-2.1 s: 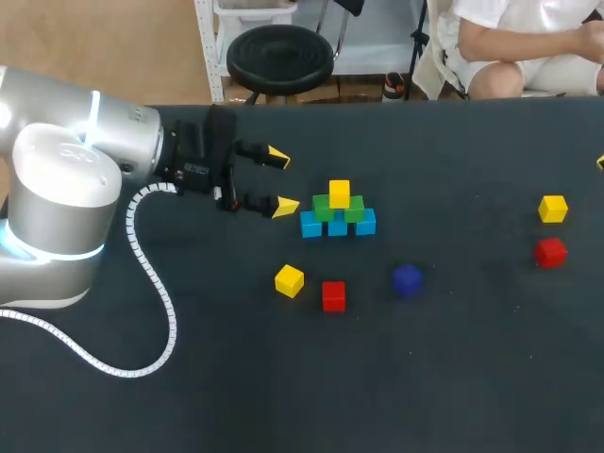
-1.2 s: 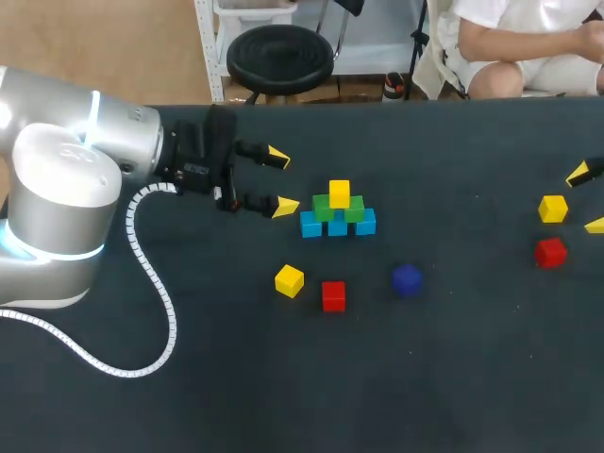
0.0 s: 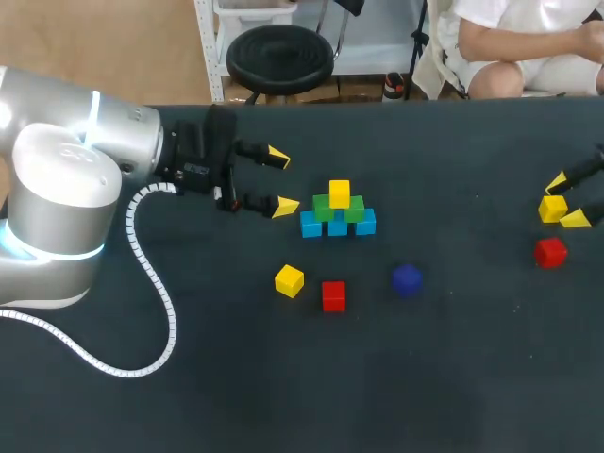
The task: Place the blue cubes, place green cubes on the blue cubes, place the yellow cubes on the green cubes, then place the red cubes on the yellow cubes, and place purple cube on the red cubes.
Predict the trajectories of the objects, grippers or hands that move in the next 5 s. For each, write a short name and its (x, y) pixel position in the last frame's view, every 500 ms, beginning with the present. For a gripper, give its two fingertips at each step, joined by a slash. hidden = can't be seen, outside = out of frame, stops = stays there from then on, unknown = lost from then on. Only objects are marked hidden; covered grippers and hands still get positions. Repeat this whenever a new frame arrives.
yellow cube: (553, 209) (551, 205) (519, 170) (515, 167) (515, 167) (515, 167) (515, 167) (492, 135) (435, 140) (411, 140) (407, 141)
robot's right gripper: (562, 223)/(549, 193) (555, 211)/(549, 198) (527, 175)/(521, 162) (519, 171)/(513, 158) (519, 171)/(512, 158) (519, 171)/(512, 158) (519, 171)/(512, 158) (498, 140)/(491, 127) (438, 139)/(431, 126) (415, 144)/(407, 131) (414, 142)/(406, 129)

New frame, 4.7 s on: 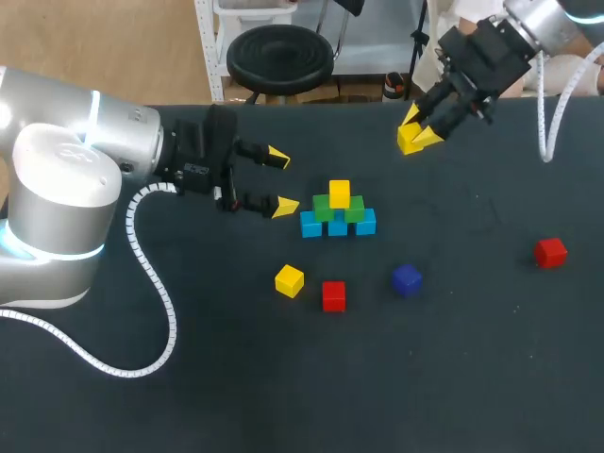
yellow cube: (411, 139) (404, 143) (390, 164) (375, 183) (366, 190) (362, 192) (361, 191) (361, 190) (360, 188) stops
robot's right gripper: (414, 143)/(406, 130) (409, 146)/(401, 133) (395, 157)/(389, 145) (377, 188)/(373, 175) (368, 195)/(364, 183) (364, 195)/(360, 183) (363, 195)/(360, 183) (363, 194)/(360, 182) (363, 191)/(359, 179) stops

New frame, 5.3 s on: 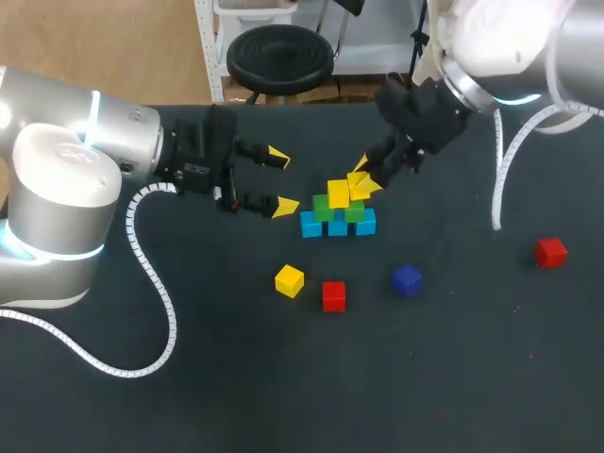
robot's right gripper: (360, 189)/(358, 178) (362, 193)/(361, 181) (362, 193)/(360, 181) (362, 194)/(361, 182) (361, 195)/(360, 183) (360, 193)/(358, 181) (360, 194)/(358, 182) (359, 194)/(357, 181) (358, 194)/(356, 182) (359, 199)/(355, 174) (372, 199)/(366, 162)

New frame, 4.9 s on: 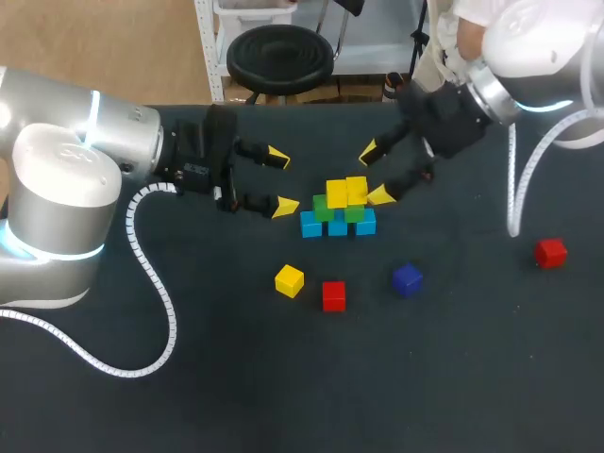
robot's left gripper: (286, 163)/(294, 204) (286, 163)/(294, 204) (286, 163)/(294, 204) (287, 163)/(294, 205) (280, 197)/(272, 246) (275, 197)/(268, 246) (287, 240)/(264, 290) (292, 246)/(268, 290) (292, 249)/(269, 288) (297, 253)/(276, 291) (287, 260)/(283, 273)
robot's right gripper: (370, 200)/(363, 163) (394, 197)/(388, 157) (410, 200)/(404, 156) stops

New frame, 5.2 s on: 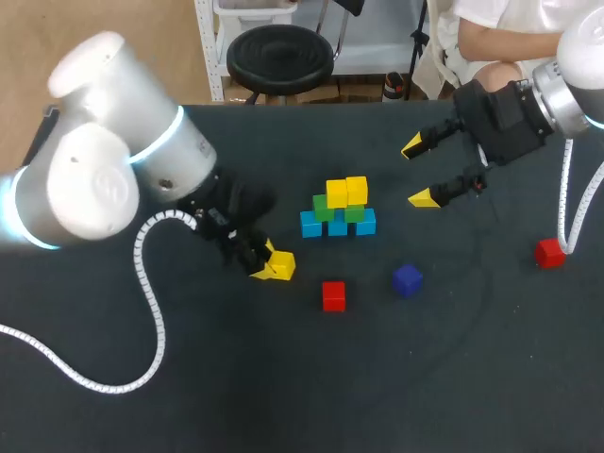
yellow cube: (281, 265) (249, 255) (253, 275) (248, 276) (247, 274) (246, 272) (248, 269) (259, 253) (273, 230) (286, 207) (296, 194)
robot's left gripper: (274, 260)/(272, 274) (237, 251)/(240, 266) (243, 261)/(248, 283) (247, 244)/(250, 290) (246, 248)/(247, 281) (243, 251)/(244, 281) (246, 258)/(246, 278) (262, 242)/(262, 258) (276, 233)/(277, 248) (278, 212)/(279, 228) (301, 179)/(304, 194)

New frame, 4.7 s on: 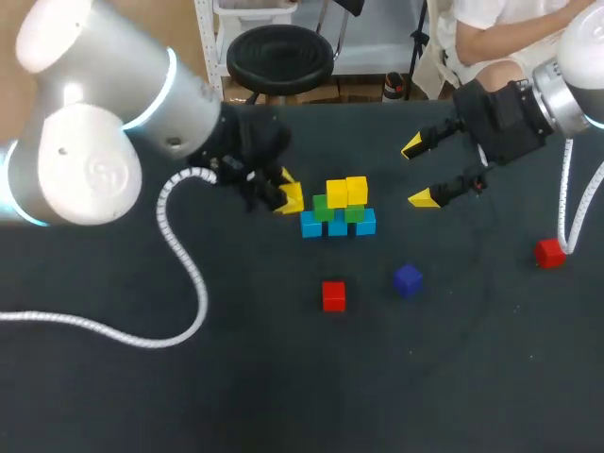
yellow cube: (292, 198) (299, 192) (306, 186) (311, 184) (313, 189) stops
robot's left gripper: (289, 188)/(291, 204) (304, 178)/(307, 193) (306, 174)/(309, 189) (309, 173)/(311, 187) (311, 177)/(314, 191) stops

